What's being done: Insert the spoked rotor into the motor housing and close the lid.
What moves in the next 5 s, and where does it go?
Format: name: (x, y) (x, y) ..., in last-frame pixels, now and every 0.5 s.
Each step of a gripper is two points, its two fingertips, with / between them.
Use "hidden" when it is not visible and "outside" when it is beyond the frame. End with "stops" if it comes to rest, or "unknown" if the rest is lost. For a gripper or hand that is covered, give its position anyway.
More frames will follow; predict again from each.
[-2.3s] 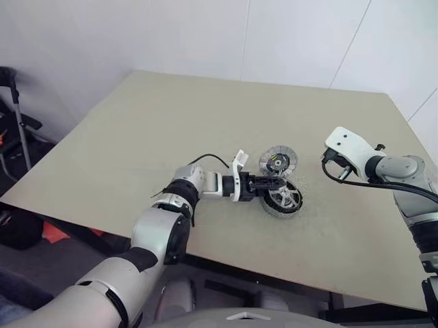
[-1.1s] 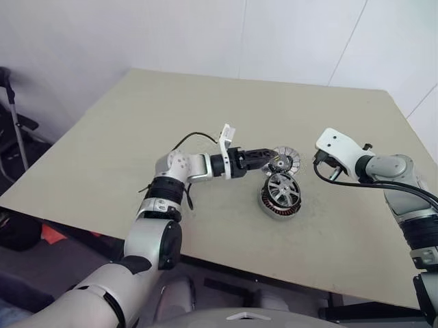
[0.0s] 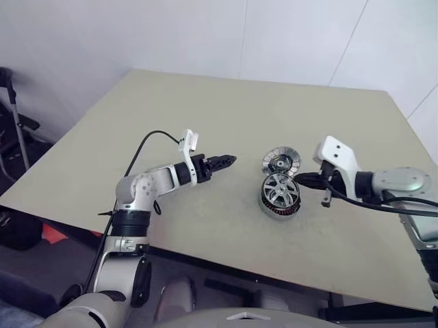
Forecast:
spoked rotor: (281, 191) (280, 192) (280, 192) (284, 194) (285, 196) (288, 196) (290, 197) (291, 197) (295, 196) stops
left gripper: (237, 157)/(235, 159) (233, 159)/(232, 161) (229, 159)/(228, 161) (225, 156)/(224, 158) (221, 154)/(220, 156) (222, 155)/(220, 157) (222, 156)/(220, 158) (221, 158)/(220, 160) (220, 160)/(219, 162) stops
right gripper: (293, 179)/(294, 177) (271, 181)/(272, 178) (272, 179)/(273, 177) (277, 182)/(279, 180) (277, 177)/(278, 175) (294, 157)/(295, 155) (328, 185)/(328, 183) (313, 206)/(314, 204) (308, 207)/(309, 206) (308, 208)/(309, 206) (309, 203)/(310, 201)

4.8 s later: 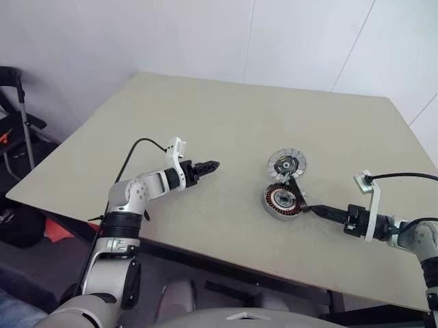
spoked rotor: (298, 194) (297, 194) (298, 196) (299, 197) (297, 195) (293, 192) (293, 192) (291, 195) (289, 197) (285, 193) (284, 192)
right gripper: (308, 208)/(309, 206) (311, 195)/(311, 193) (328, 212)/(328, 210) (304, 180)/(306, 164) (288, 176)/(285, 159) (302, 178)/(297, 162) (292, 191)/(285, 175) (286, 188)/(281, 179) (281, 185)/(278, 180) (277, 181)/(274, 176) (275, 182)/(272, 177)

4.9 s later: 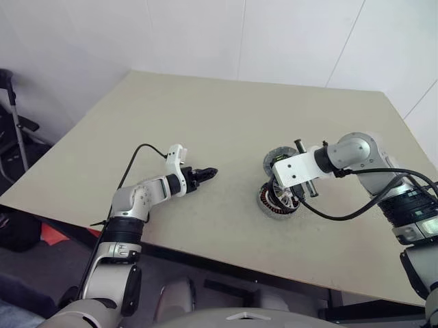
spoked rotor: (284, 192) (285, 193) (281, 196) (280, 197) (279, 198) stops
right gripper: (275, 182)/(272, 177) (276, 183)/(272, 178) (272, 173)/(268, 158) (275, 177)/(273, 161) (278, 182)/(278, 172) (281, 187)/(282, 182) (286, 199)/(287, 197) (289, 193)/(290, 191) (286, 186)/(287, 185) (282, 191)/(283, 190) (278, 196)/(279, 195)

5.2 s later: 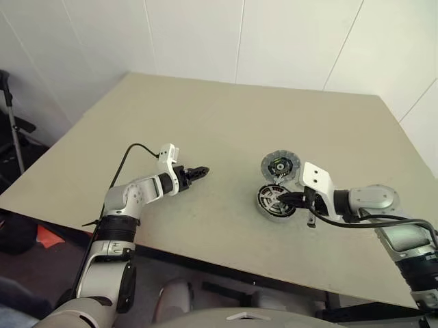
right gripper: (276, 198)/(278, 197) (276, 198)/(277, 196) (275, 197)/(277, 196) (277, 192)/(278, 191) (280, 187)/(281, 185) (280, 180)/(281, 178) (286, 196)/(288, 194) (282, 182)/(283, 180) (301, 184)/(298, 172) (292, 216)/(281, 202) (293, 215)/(281, 200)

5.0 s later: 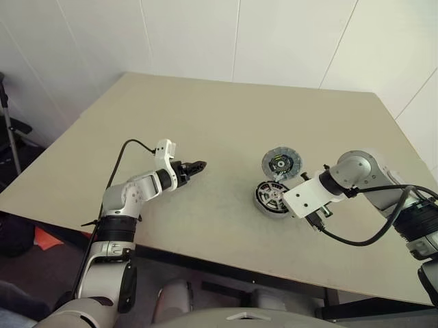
spoked rotor: (274, 197) (275, 197) (270, 188) (266, 180) (256, 179) (247, 188) (253, 192) (247, 192) stops
motor housing: (274, 200) (273, 199) (268, 190) (264, 183) (253, 183) (246, 191) (252, 195) (247, 195) stops
round motor lid: (281, 163) (290, 166) (294, 166) (300, 177) (291, 179) (280, 182) (288, 184) (283, 182) (276, 179) (257, 179) (248, 185)
left gripper: (207, 163)/(205, 165) (206, 163)/(204, 165) (208, 166)/(206, 168) (206, 170)/(205, 172) (203, 171)/(202, 173) (200, 172)/(199, 174) (201, 170)/(200, 172) (214, 165)/(213, 167) (218, 163)/(216, 165) (213, 162)/(212, 164) (211, 161)/(210, 163)
right gripper: (293, 215)/(281, 200) (287, 213)/(277, 197) (272, 202)/(271, 181) (256, 186)/(265, 172) (242, 182)/(254, 169) (231, 184)/(241, 175) (270, 136)/(289, 116) (310, 166)/(318, 155) (293, 180)/(294, 173) (262, 182)/(263, 177) (251, 184)/(254, 180)

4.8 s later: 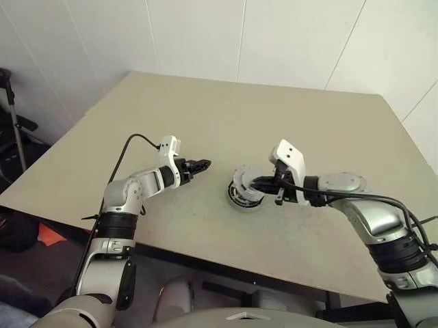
round motor lid: (249, 183) (246, 188) (246, 189) (246, 189) (245, 188) (240, 188) (239, 188) (238, 190) stops
left gripper: (211, 161)/(210, 163) (210, 161)/(209, 163) (209, 162)/(208, 164) (209, 163)/(207, 165) (208, 163)/(207, 165) (207, 162)/(206, 164) (206, 162)/(205, 164) (205, 162)/(204, 164) stops
right gripper: (250, 185)/(253, 180) (253, 183)/(256, 179) (248, 192)/(255, 179) (244, 201)/(253, 178) (242, 195)/(252, 176) (241, 195)/(250, 178) (235, 193)/(245, 172) (231, 198)/(242, 175) (229, 200)/(239, 177) (229, 197)/(238, 177) (229, 196)/(237, 177)

